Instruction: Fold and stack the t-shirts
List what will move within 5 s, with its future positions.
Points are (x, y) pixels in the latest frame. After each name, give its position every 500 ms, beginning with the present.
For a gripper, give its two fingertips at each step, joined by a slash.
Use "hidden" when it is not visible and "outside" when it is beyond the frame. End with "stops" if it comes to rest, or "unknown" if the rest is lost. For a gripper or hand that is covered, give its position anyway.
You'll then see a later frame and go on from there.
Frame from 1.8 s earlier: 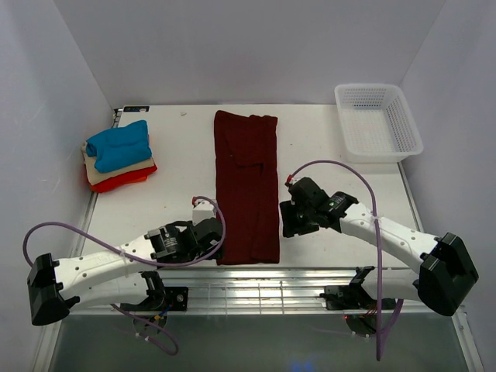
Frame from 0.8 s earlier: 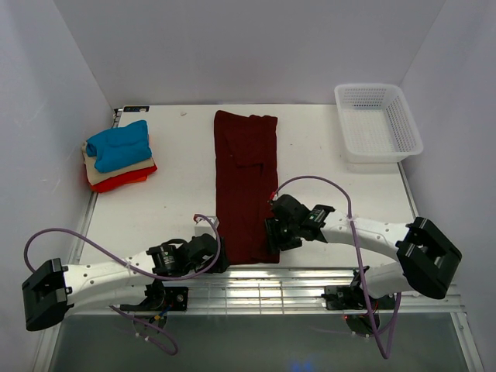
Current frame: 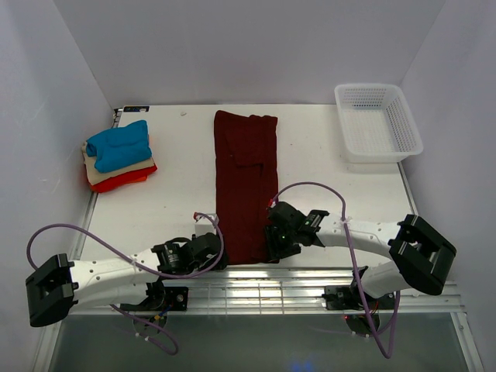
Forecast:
dark red t-shirt: (247, 188) (247, 185) (247, 182) (247, 175) (247, 169) (248, 165) (247, 161) (248, 157) stops
robot's left gripper: (215, 258)/(228, 259) (218, 258)/(225, 258) (223, 258)/(223, 258) (238, 223)/(238, 223) (225, 197)/(225, 197) (224, 181)/(224, 181) (222, 172)/(222, 172) (220, 157)/(225, 157) (204, 132)/(213, 130) (212, 183)/(221, 181) (217, 195)/(226, 193)
robot's right gripper: (268, 258)/(280, 256) (269, 258)/(277, 256) (275, 260)/(275, 260) (257, 227)/(257, 227) (269, 195)/(269, 195) (270, 180)/(270, 180) (270, 171)/(270, 171) (272, 159)/(272, 159) (278, 144)/(288, 141) (275, 185)/(283, 183) (273, 194)/(281, 193)

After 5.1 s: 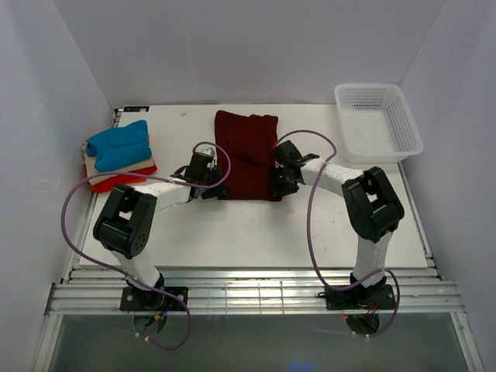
dark red t-shirt: (248, 157) (249, 157) (243, 180) (240, 203) (242, 217) (244, 212) (240, 203) (238, 201) (236, 200) stops
robot's left gripper: (218, 194)/(227, 192) (223, 191)/(226, 191) (224, 206)/(224, 206) (219, 248)/(219, 248) (221, 266)/(221, 266) (233, 231)/(233, 231) (220, 215)/(220, 215) (209, 201)/(209, 201) (210, 195)/(210, 195) (208, 185)/(209, 185) (196, 139)/(206, 137)
robot's right gripper: (273, 195)/(281, 194) (276, 197)/(276, 197) (277, 210)/(277, 210) (280, 238)/(280, 238) (286, 259)/(286, 259) (272, 234)/(272, 234) (276, 213)/(276, 213) (274, 198)/(274, 198) (268, 189)/(268, 189) (266, 182)/(266, 182) (266, 154)/(282, 150)

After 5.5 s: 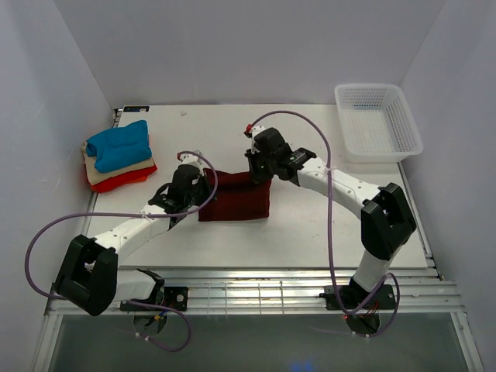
robot's left gripper: (217, 191)/(217, 191) (230, 198)/(230, 198) (232, 214)/(232, 214) (230, 203)/(230, 203) (199, 214)/(210, 213) (197, 213)/(207, 210) (189, 214)/(210, 208) (203, 207)/(221, 203) (215, 203)/(232, 200) (232, 206)/(246, 205) (233, 205)/(237, 205)
robot's right gripper: (250, 176)/(250, 176) (241, 186)/(241, 186) (237, 181)/(237, 181) (247, 154)/(247, 154) (257, 209)/(257, 209) (254, 211)/(254, 211) (252, 211)/(252, 211) (251, 211)/(251, 211) (249, 211)/(249, 211) (248, 211)/(248, 211) (250, 213)/(252, 212)

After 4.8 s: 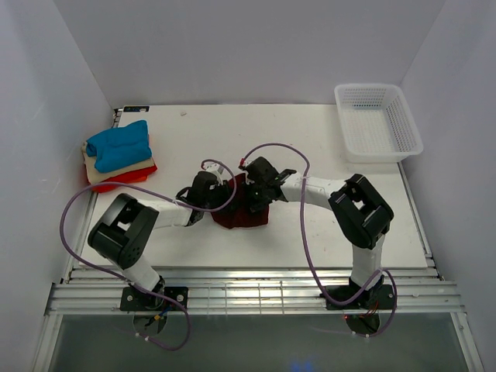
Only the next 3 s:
dark red t-shirt: (239, 202) (210, 191) (175, 161) (147, 130) (123, 134) (122, 142) (119, 144)
robot's left gripper: (235, 206)/(239, 205) (197, 198)/(202, 198) (165, 161)/(170, 161) (130, 125)/(135, 124) (115, 137)/(120, 136) (101, 150)/(112, 145) (54, 114)/(80, 96)
robot's right gripper: (248, 211)/(248, 211) (260, 212)/(263, 210) (265, 214)/(269, 213) (271, 222)/(274, 221) (271, 222)/(275, 220) (274, 224)/(277, 223) (270, 189)/(277, 187)

